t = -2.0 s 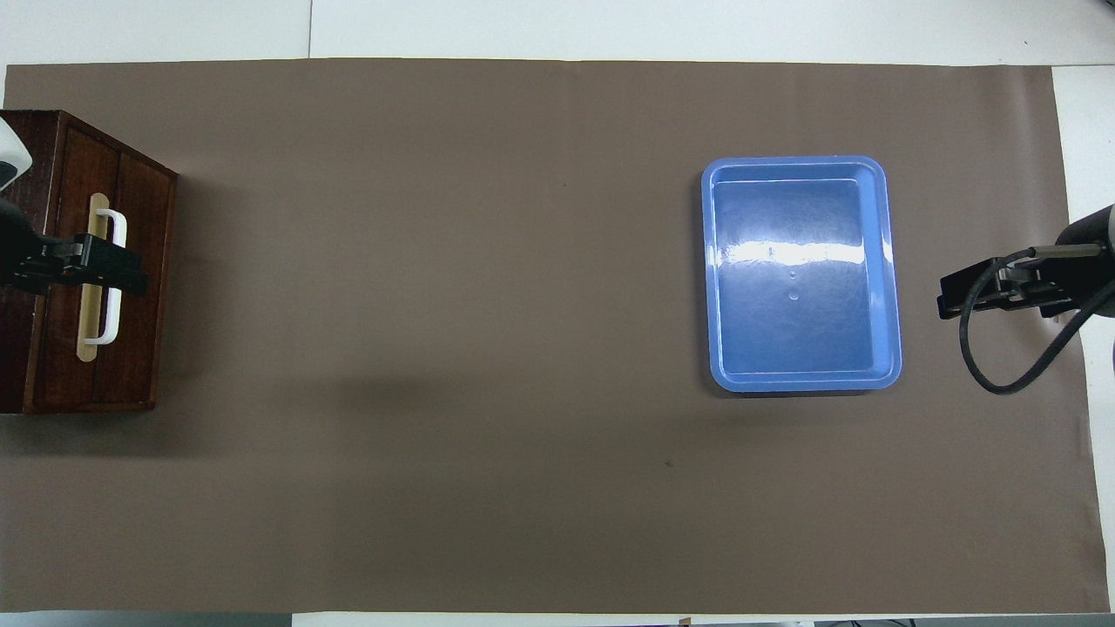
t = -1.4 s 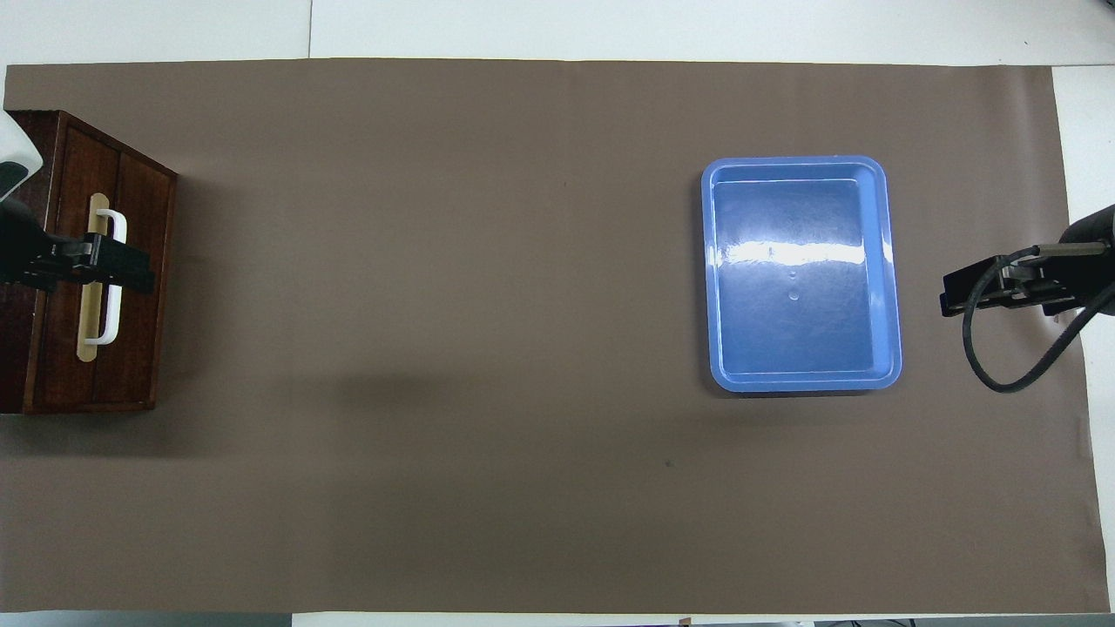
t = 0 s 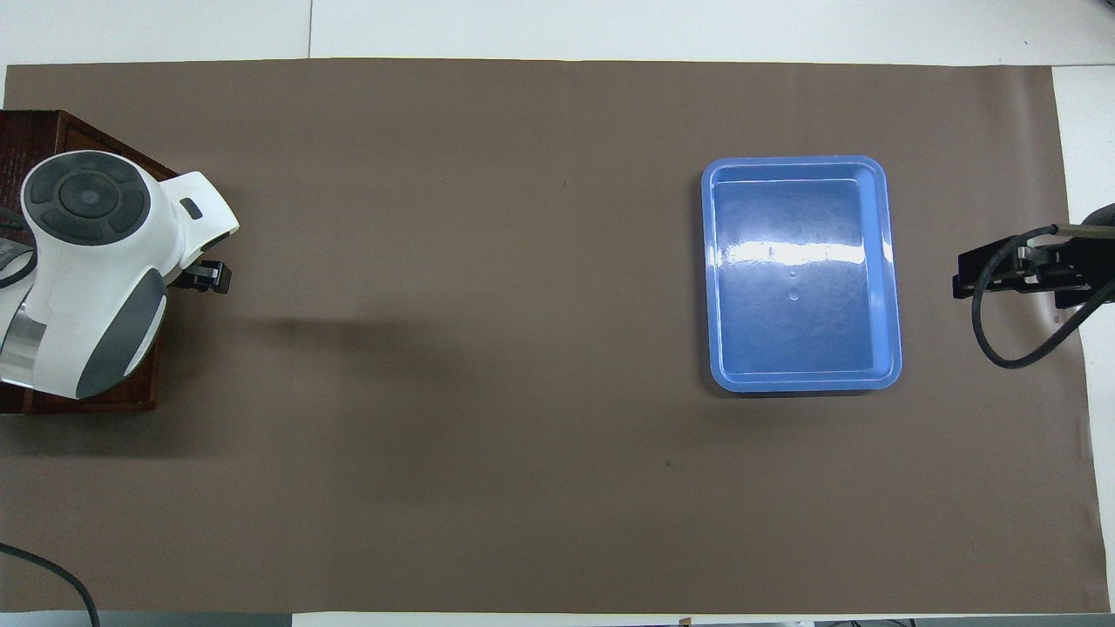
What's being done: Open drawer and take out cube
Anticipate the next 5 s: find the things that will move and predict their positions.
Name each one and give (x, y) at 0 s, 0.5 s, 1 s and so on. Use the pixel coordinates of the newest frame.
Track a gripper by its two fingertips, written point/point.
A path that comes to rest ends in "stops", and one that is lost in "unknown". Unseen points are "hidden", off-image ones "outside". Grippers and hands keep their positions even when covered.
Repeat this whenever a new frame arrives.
wooden drawer with white handle: (80, 265) (80, 265) (80, 265) (80, 265) (80, 265) (83, 265) (87, 265) (90, 265) (113, 265) (134, 263) (150, 260)
robot's left gripper: (196, 281)/(112, 266) (192, 279)/(111, 262) (192, 282)/(112, 265) (189, 282)/(109, 266) (182, 281)/(101, 265) (181, 280)/(100, 265) (189, 274)/(109, 262) (223, 261)/(144, 259) (279, 252)/(205, 259) (314, 245)/(243, 257) (374, 243)/(306, 260)
robot's right gripper: (1057, 296)/(961, 287) (1047, 313)/(956, 271) (961, 333)/(903, 258) (824, 285)/(804, 203) (707, 249)/(703, 171) (642, 262)/(631, 187) (638, 267)/(625, 193) (618, 279)/(604, 205) (610, 277)/(599, 203) (613, 276)/(602, 202) (613, 265)/(605, 190)

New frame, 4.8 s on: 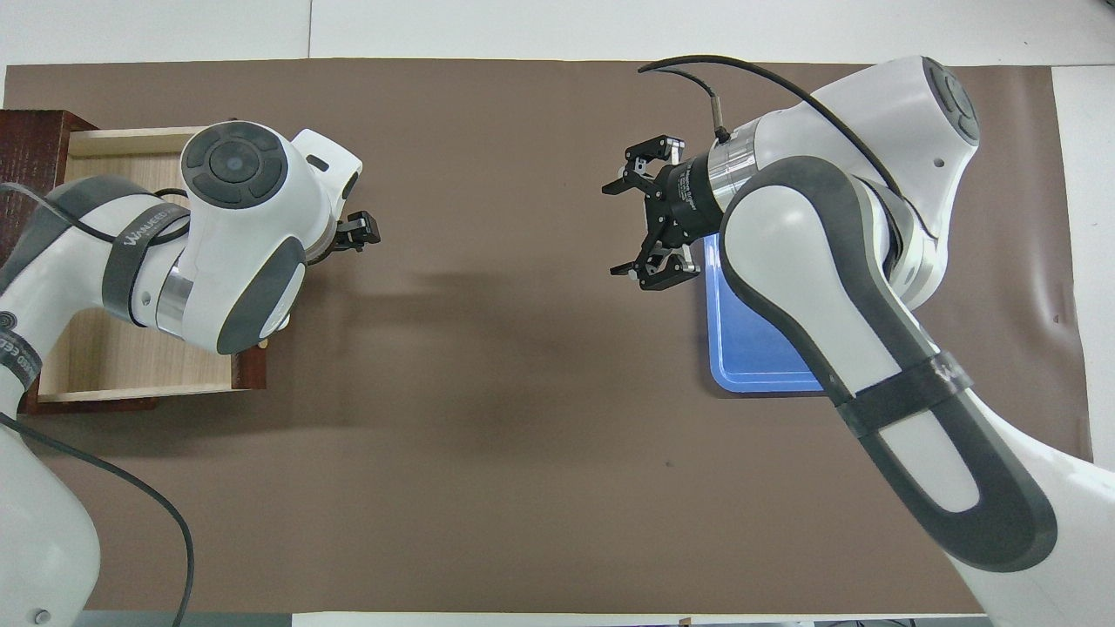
yellow cube: hidden hidden (176, 273) (176, 273) (176, 273) (176, 273) (176, 273) (176, 273) (176, 273) (176, 265) (146, 235)
robot's left gripper: (351, 242)/(282, 257) (375, 235)/(306, 256) (227, 184)/(160, 234) (85, 184)/(58, 258) (128, 207)/(121, 280) (163, 238)/(157, 307) (158, 248)/(155, 316) (153, 243)/(157, 310) (148, 254)/(154, 295) (148, 251)/(155, 289) (118, 217)/(125, 260)

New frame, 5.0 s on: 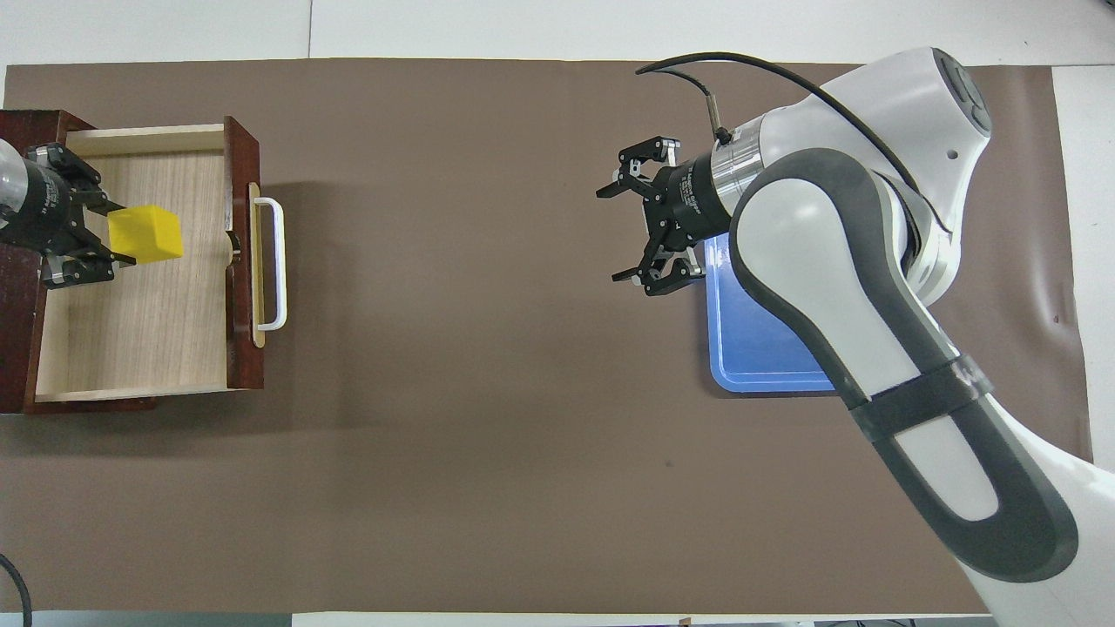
yellow cube: (145, 233) (247, 216) (397, 238) (441, 236) (467, 256) (470, 259) (470, 261) (472, 266) (472, 268) (476, 266) (527, 253)
robot's left gripper: (116, 215)/(123, 259) (215, 196)/(225, 240) (366, 221)/(378, 263) (414, 219)/(429, 260) (439, 234)/(449, 277) (445, 239)/(452, 282) (444, 240)/(451, 283) (444, 245)/(450, 288) (444, 248)/(450, 291) (441, 237)/(450, 295) (404, 212)/(420, 287)
robot's right gripper: (617, 273)/(602, 197) (605, 280)/(589, 204) (559, 301)/(544, 224) (520, 307)/(509, 234) (507, 305)/(499, 232) (505, 306)/(498, 234) (490, 310)/(485, 238) (480, 300)/(477, 245) (479, 292)/(477, 250) (484, 291)/(481, 249) (505, 280)/(502, 238)

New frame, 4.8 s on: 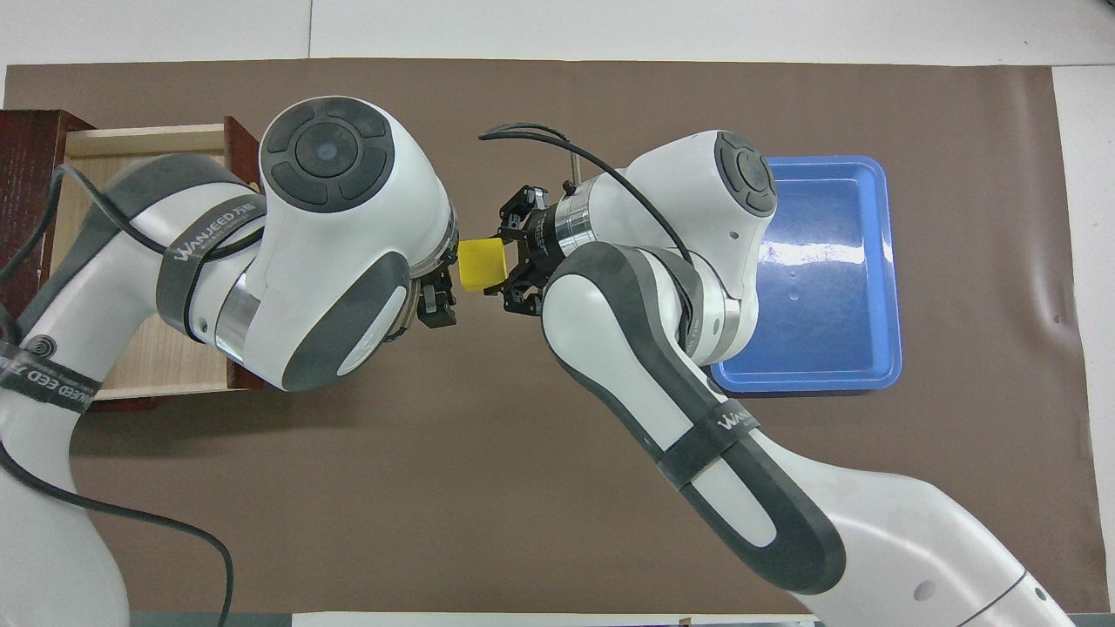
wooden drawer with white handle: (150, 260) (150, 260) (150, 260) (146, 256) (134, 253) (112, 254) (88, 258) stops
yellow cube: (483, 263) (600, 236) (711, 223) (780, 250) (804, 275) stops
robot's left gripper: (432, 222)/(444, 297) (307, 195)/(325, 266) (257, 219)/(270, 287) (243, 223)/(251, 291) (210, 219)/(213, 289) (168, 217)/(167, 288) (90, 221)/(83, 292) (72, 224)/(64, 295) (84, 214)/(68, 290) (143, 271)/(67, 325) (146, 297)/(56, 310)
robot's right gripper: (490, 288)/(488, 246) (579, 257)/(573, 216) (721, 241)/(716, 203) (794, 274)/(788, 238) (799, 296)/(795, 262) (800, 299)/(796, 265) (808, 309)/(799, 249) (868, 314)/(842, 244) (945, 339)/(884, 281) (997, 322)/(913, 311) (1040, 265)/(949, 263)

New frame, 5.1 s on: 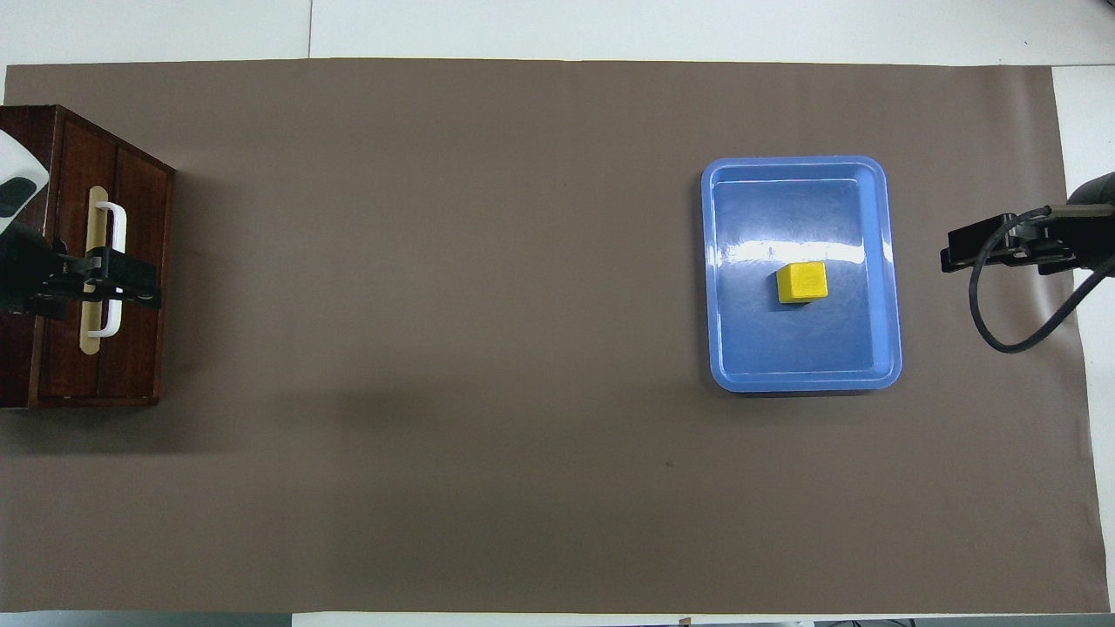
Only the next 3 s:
robot's right gripper: (1039, 262)/(948, 260) (1033, 273)/(943, 271) (1044, 291)/(952, 287) (1053, 299)/(958, 292) (1057, 297)/(961, 291) (1054, 294)/(959, 294) (1043, 290)/(949, 292)

